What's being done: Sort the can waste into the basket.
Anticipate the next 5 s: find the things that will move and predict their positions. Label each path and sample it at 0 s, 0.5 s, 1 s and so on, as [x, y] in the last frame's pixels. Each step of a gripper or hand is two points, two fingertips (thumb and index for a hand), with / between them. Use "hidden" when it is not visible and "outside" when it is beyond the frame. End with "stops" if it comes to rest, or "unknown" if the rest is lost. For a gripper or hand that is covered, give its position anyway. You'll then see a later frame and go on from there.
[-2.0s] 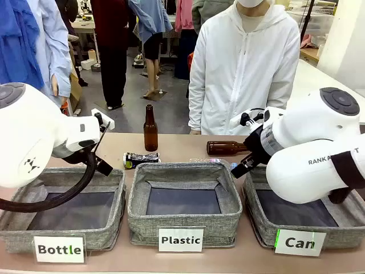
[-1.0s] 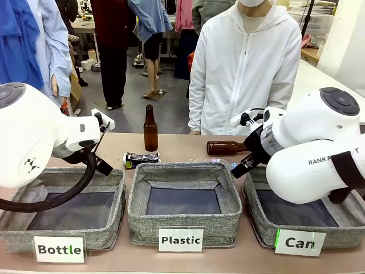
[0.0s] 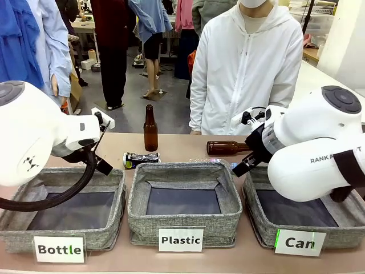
small plastic bottle with blue cap: [213, 166] [213, 166] [213, 166] [213, 166] [213, 166] [213, 166] [213, 166] [213, 165] [213, 158] [208, 152] [188, 187]
human hand: [200, 139]/[196, 143] [200, 139]/[196, 143] [200, 138]/[196, 143] [201, 137]/[197, 142] [203, 134]/[199, 138] [189, 124]/[185, 127] [200, 130]/[198, 134] [218, 153]/[221, 160] [218, 152]/[220, 159] [214, 152]/[204, 160] [198, 179]/[186, 187]
robot's left gripper: [108, 173]/[88, 160] [108, 163]/[89, 152] outside outside outside outside stops
robot's right gripper: [254, 158]/[235, 172] [278, 145]/[258, 151] outside outside outside outside outside/[344, 131] [333, 155]/[302, 146] [334, 154]/[302, 146] [307, 155]/[281, 149] [294, 163]/[271, 157]

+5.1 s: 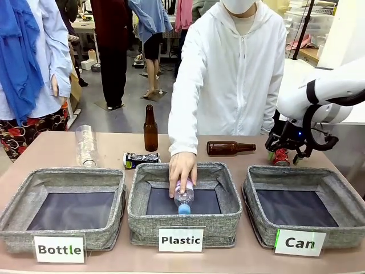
small plastic bottle with blue cap: [184, 194] [186, 197] [191, 197] [196, 197] stops
crushed red can: [281, 156] [281, 156] [286, 150] [291, 144] [303, 147] [323, 163] [332, 182] [324, 197] [311, 219] stops
brown glass bottle: [230, 148] [230, 148] [230, 148] [230, 148] [230, 148] [230, 148] [230, 148] [230, 148] [218, 138] [186, 113] [136, 121]
human hand: [195, 184]/[182, 193] [198, 183]/[190, 197] [194, 165]/[188, 175] [190, 146]/[186, 152] [187, 136]/[184, 140] [187, 139]/[183, 143] [198, 136]/[192, 140] [220, 145]/[212, 150] [212, 141]/[205, 145] [178, 111]/[169, 117] [132, 113]/[117, 123]
robot's right gripper: [293, 164]/[269, 159] [284, 165]/[277, 163] [281, 165]/[280, 164] [287, 164]/[275, 162] [311, 140]/[298, 139] [330, 172]/[323, 179] [337, 185]/[338, 195] [336, 183]/[337, 197] [336, 175]/[337, 196] [337, 179]/[333, 178] [342, 162]/[348, 135]

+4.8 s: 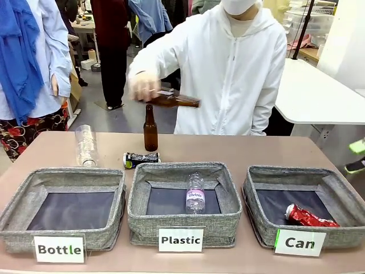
brown glass bottle: [168, 98] [112, 149] [93, 192] [90, 200] stops
human hand: [158, 94]/[147, 100] [113, 139]/[95, 150] [98, 180]/[78, 189] [106, 152]/[93, 158] [120, 107]/[116, 110] [144, 121]/[140, 124] [168, 135]/[164, 139] [176, 137]/[172, 142] [143, 115]/[137, 118] [107, 134]/[82, 134] [100, 136]/[70, 134]
robot's left gripper: outside outside outside outside outside outside outside [34, 102]/[25, 123] [66, 115]/[46, 118] [85, 114]/[66, 114] outside
robot's right gripper: [348, 171]/[351, 153] [344, 167]/[349, 143] [347, 168]/[352, 145] stops

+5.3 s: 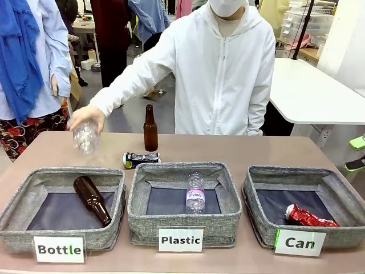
small plastic bottle with blue cap: [195, 197] [195, 197] [199, 197] [205, 196] [208, 196] stops
large clear plastic bottle: [86, 134] [133, 140] [159, 157] [171, 181] [179, 196] stops
brown glass bottle: [151, 130] [151, 130] [151, 130] [151, 130] [151, 130] [151, 130] [151, 130] [151, 130] [151, 130] [151, 130] [139, 118]
human hand: [100, 133]/[71, 130] [139, 133]/[119, 140] [170, 131]/[157, 140] [197, 128]/[188, 135] [197, 130]/[192, 135] [177, 136]/[173, 140] [175, 138]/[171, 142] [171, 136]/[165, 139] [164, 132]/[153, 132] [158, 134]/[143, 134] [147, 128]/[130, 131]
robot's left gripper: outside outside [13, 117]/[9, 123] outside [42, 136]/[39, 131] [95, 147]/[92, 134] [96, 148]/[92, 135] [106, 143]/[109, 127] [115, 149]/[124, 131] [41, 118]/[59, 98] outside/[1, 121]

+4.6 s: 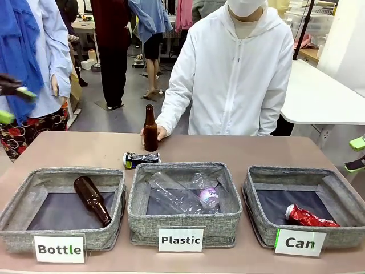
brown glass bottle: [151, 130] [136, 115] [95, 141] [70, 194] [60, 204] [58, 208] [60, 207] stops
human hand: [159, 139]/[143, 141] [144, 125]/[127, 129] [100, 147]/[75, 148] [76, 183]/[53, 191] [71, 168]/[59, 172] [111, 110]/[104, 112] [160, 126]/[155, 129] [188, 137]/[184, 141] [187, 139]/[182, 143] [191, 139]/[187, 143] [195, 140]/[191, 144]
robot's left gripper: [14, 120]/[35, 100] outside/[12, 122] outside/[4, 105] outside outside outside [33, 120]/[42, 108] [99, 141]/[105, 129] [126, 155]/[133, 143] [135, 162]/[139, 149] [139, 169]/[142, 156]

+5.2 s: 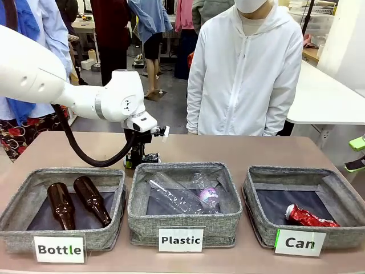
crushed black can: [141, 160] [141, 160] [142, 159] [128, 134] [104, 125] [85, 153] [116, 150] [236, 154] [295, 172] [300, 180] [291, 196]
robot's left gripper: [140, 173]/[143, 159] [141, 169]/[142, 167] [140, 170]/[141, 164] [132, 154]/[133, 148] [103, 138]/[106, 131] [86, 169]/[91, 160] [106, 164]/[110, 156] [232, 164]/[233, 154] [293, 186]/[294, 176] [298, 194]/[299, 172] [297, 191]/[298, 170]
robot's right gripper: [347, 169]/[352, 146] [347, 169]/[352, 146] [347, 169]/[352, 146] [347, 169]/[352, 146] [347, 168]/[352, 146] [347, 168]/[352, 146] [356, 169]/[360, 147] outside outside stops

